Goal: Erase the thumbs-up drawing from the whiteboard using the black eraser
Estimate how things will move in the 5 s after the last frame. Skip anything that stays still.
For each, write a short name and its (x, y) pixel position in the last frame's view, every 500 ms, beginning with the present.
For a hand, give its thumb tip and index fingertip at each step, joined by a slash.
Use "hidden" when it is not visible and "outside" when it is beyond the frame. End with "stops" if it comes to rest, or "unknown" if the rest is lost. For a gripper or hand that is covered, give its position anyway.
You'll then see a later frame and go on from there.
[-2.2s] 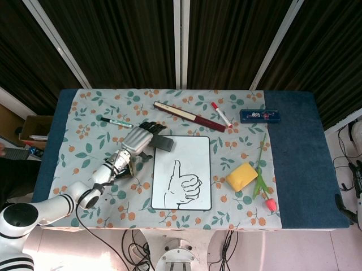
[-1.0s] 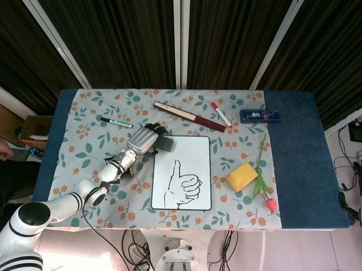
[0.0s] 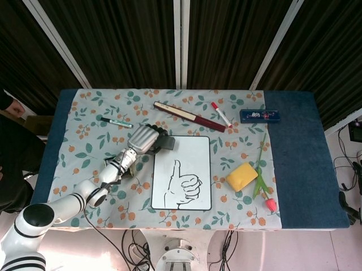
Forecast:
black eraser: (161, 141) (176, 158) (175, 182) (170, 203) (173, 204) (176, 198) (177, 186) (176, 170) (174, 157) (178, 161) (187, 182)
left robot hand: (160, 147)/(166, 135) (173, 164)/(182, 151) (171, 188)/(182, 176) (166, 208)/(178, 196) (169, 210)/(181, 198) (172, 203)/(184, 192) (174, 192)/(184, 180) (174, 176)/(183, 163) (172, 163)/(180, 150) (177, 167)/(185, 154) (185, 188)/(194, 175)
right robot hand: (341, 193)/(354, 162) (341, 192)/(355, 162) (339, 191)/(352, 161) (338, 191)/(349, 161) (337, 191)/(348, 162) (336, 191)/(347, 162) (337, 191)/(348, 162) (340, 191)/(352, 161) (341, 191)/(354, 161) (340, 190)/(353, 161) (339, 191)/(351, 162)
person's hand: (20, 116)/(24, 111) (30, 119)/(37, 116) outside outside outside outside outside outside outside (7, 113)/(11, 110) outside

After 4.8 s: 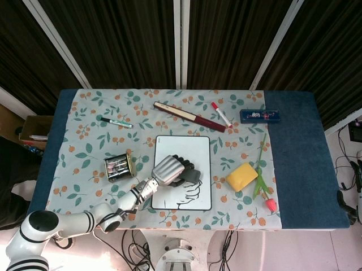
black eraser: (186, 174) (188, 194) (189, 195) (192, 187) (193, 176) (187, 164) (179, 180) (167, 193) (162, 198) (172, 202) (183, 201)
left robot hand: (184, 180)/(193, 167) (185, 200)/(196, 187) (186, 200)/(197, 189) (189, 193)/(200, 181) (191, 182)/(201, 170) (185, 170)/(194, 157) (176, 186)/(186, 173) (164, 199)/(174, 186) (159, 205)/(169, 192) (169, 208)/(179, 195) (180, 207)/(190, 194)
right robot hand: (339, 191)/(351, 161) (338, 191)/(350, 162) (337, 192)/(349, 162) (339, 191)/(351, 162) (340, 191)/(351, 162) (338, 191)/(349, 162) (336, 191)/(347, 162) (333, 192)/(343, 162) (330, 192)/(339, 162) (331, 192)/(340, 162) (334, 192)/(344, 163)
person's hand: outside outside (8, 204)/(10, 214) outside (7, 174)/(6, 183) outside outside outside outside outside outside

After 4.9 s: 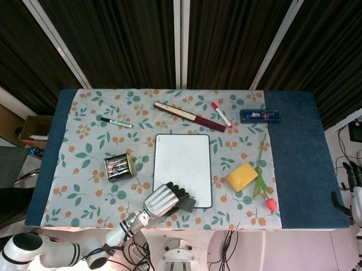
black eraser: (182, 202) (189, 195) (182, 180) (183, 196) (177, 202) (166, 197) (157, 194) (157, 198) (156, 197) (162, 200) (175, 202)
left robot hand: (178, 208)/(189, 195) (186, 202)/(196, 189) (180, 187)/(189, 173) (180, 203)/(191, 189) (174, 208)/(185, 195) (163, 204)/(174, 191) (154, 200)/(164, 187) (153, 204)/(164, 191) (152, 203)/(163, 190) (158, 206)/(168, 193) (171, 208)/(183, 195)
person's hand: outside outside outside (20, 126)/(26, 127) (23, 127)/(29, 127) (19, 142)/(25, 147) outside outside outside outside outside

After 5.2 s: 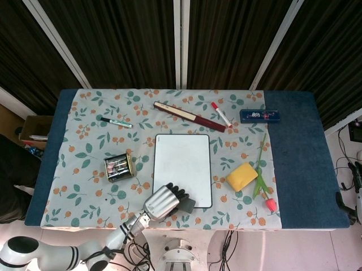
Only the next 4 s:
black eraser: (182, 203) (190, 201) (193, 194) (189, 181) (184, 165) (166, 148) (137, 142) (134, 143) (135, 143)
left robot hand: (178, 209)/(189, 196) (187, 207)/(198, 194) (189, 200)/(200, 187) (187, 188)/(196, 174) (183, 172)/(190, 158) (166, 155)/(171, 139) (139, 148)/(140, 133) (136, 153)/(139, 129) (133, 155)/(136, 124)

